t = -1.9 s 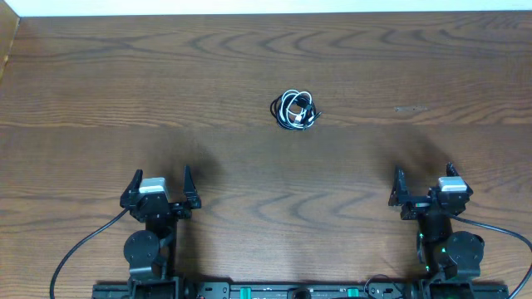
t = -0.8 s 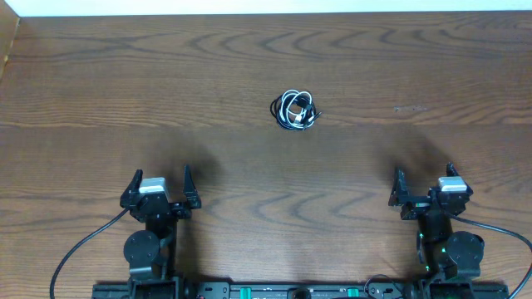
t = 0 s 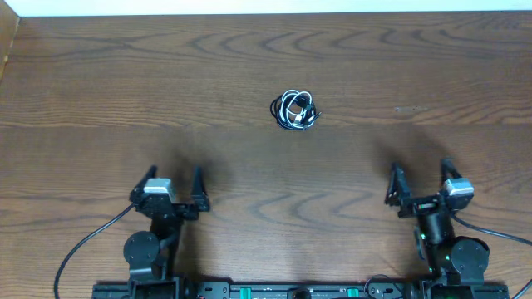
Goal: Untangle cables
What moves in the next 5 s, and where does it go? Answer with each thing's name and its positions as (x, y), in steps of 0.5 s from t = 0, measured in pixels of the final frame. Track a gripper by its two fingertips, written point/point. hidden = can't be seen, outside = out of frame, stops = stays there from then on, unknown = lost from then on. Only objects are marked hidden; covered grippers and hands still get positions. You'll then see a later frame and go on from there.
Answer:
robot's left gripper: (158, 168)/(200, 168) (174, 154)/(219, 174) (169, 138)/(214, 148) (212, 126)/(243, 122) (221, 124)/(261, 121) (201, 122)/(239, 114) (190, 131)/(226, 115) stops
robot's right gripper: (393, 163)/(438, 158) (392, 170)/(438, 150) (394, 145)/(445, 128) (342, 131)/(369, 127) (319, 109)/(358, 106) (306, 99)/(341, 100) (303, 108)/(321, 109) (304, 108)/(310, 108) (306, 110)/(306, 110) (316, 59)/(316, 59) (309, 85)/(329, 85)

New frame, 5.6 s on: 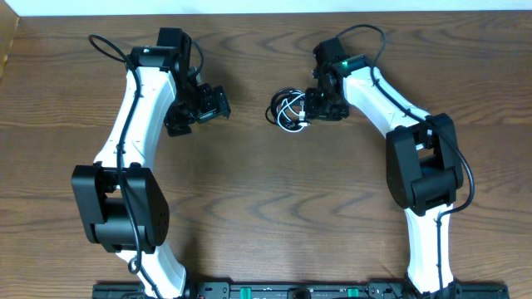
long black cable: (288, 108) (288, 108) (285, 110) (315, 91) (306, 107) (303, 111) (303, 111) (303, 111) (302, 111) (301, 109) (331, 75)
white cable: (293, 111) (293, 111) (291, 114) (317, 95) (316, 115) (312, 122) (308, 125) (308, 125) (308, 125) (308, 125) (333, 93)
coiled black cable: (291, 108) (291, 108) (288, 110) (318, 100) (315, 111) (312, 115) (311, 116) (311, 116) (311, 116) (312, 116) (331, 100)
robot's right gripper: (307, 115)/(320, 116) (306, 109)/(312, 109) (307, 109)/(307, 109) (321, 54)/(321, 54) (295, 22)/(295, 22) outside (341, 77)/(359, 84) (313, 116)/(328, 121) (314, 115)/(323, 117) (314, 114)/(314, 114) outside

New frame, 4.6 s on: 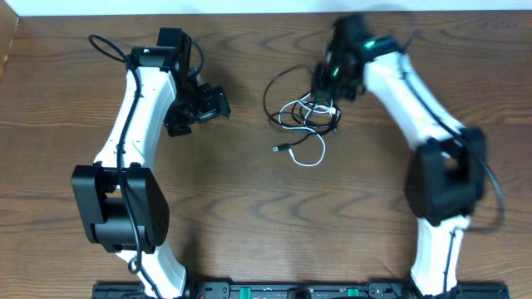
long black cable: (300, 109) (343, 63) (319, 122) (310, 154) stops
white cable: (308, 125) (342, 81) (322, 123) (313, 143) stops
coiled black cable: (312, 116) (338, 94) (320, 123) (312, 137) stops
robot's left gripper: (191, 131)/(226, 116) (191, 131)/(226, 116) (191, 131)/(226, 116) (191, 131)/(226, 116) (191, 131)/(226, 115) (194, 128)/(229, 111) (236, 95)/(270, 88) (241, 100)/(276, 99) (245, 113)/(274, 112) (250, 115)/(272, 118) (261, 118)/(262, 118)
robot's right gripper: (315, 86)/(315, 86) outside outside outside (369, 20)/(415, 36) (409, 58)/(451, 77) (404, 70)/(443, 88) stops

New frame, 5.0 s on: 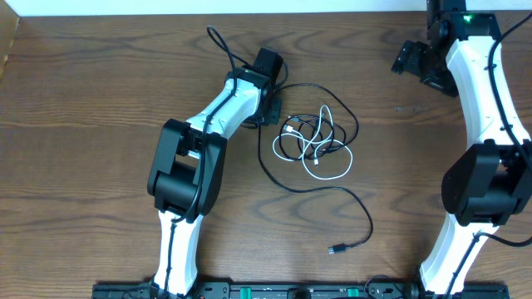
long black cable: (313, 156) (307, 129) (286, 87) (262, 77) (264, 83) (236, 66) (207, 49) (178, 53) (148, 59) (118, 64) (116, 65)
robot's left gripper: (261, 118)/(262, 118) (261, 86)/(262, 86) (258, 11)/(260, 11) outside outside outside outside outside (23, 33)/(58, 13) (125, 72)/(155, 58) (155, 109)/(184, 94)

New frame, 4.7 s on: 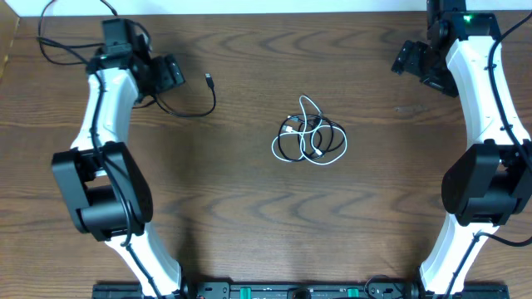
long black cable: (116, 65) (116, 65) (86, 48) (82, 52) (90, 60) stops
robot's left gripper: (148, 90)/(179, 75) (161, 114)/(178, 104) (150, 62)/(150, 61) (112, 64)/(122, 34) (125, 91)/(143, 66) (142, 110)/(160, 91) (147, 112)/(162, 98) (146, 115)/(162, 99) (152, 111)/(159, 104) (164, 73)/(165, 72) (137, 101)/(152, 77)

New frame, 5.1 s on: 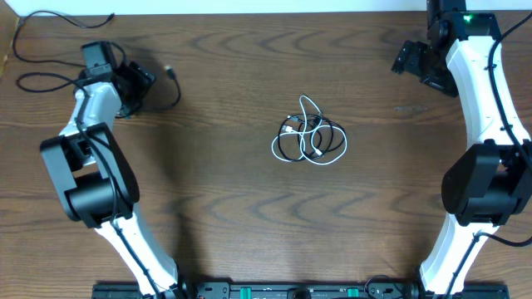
long black cable: (90, 60) (88, 61) (88, 61) (95, 59) (107, 52) (113, 48) stops
robot's left gripper: (131, 104)/(148, 78) (123, 103)/(148, 77) (138, 126)/(154, 112) (148, 110)/(151, 106) (176, 64)/(176, 62) (160, 53)/(170, 29) (194, 73)/(197, 72) (221, 94)/(232, 89) (277, 101)/(305, 99) (298, 109)/(314, 108) (306, 107)/(307, 107)

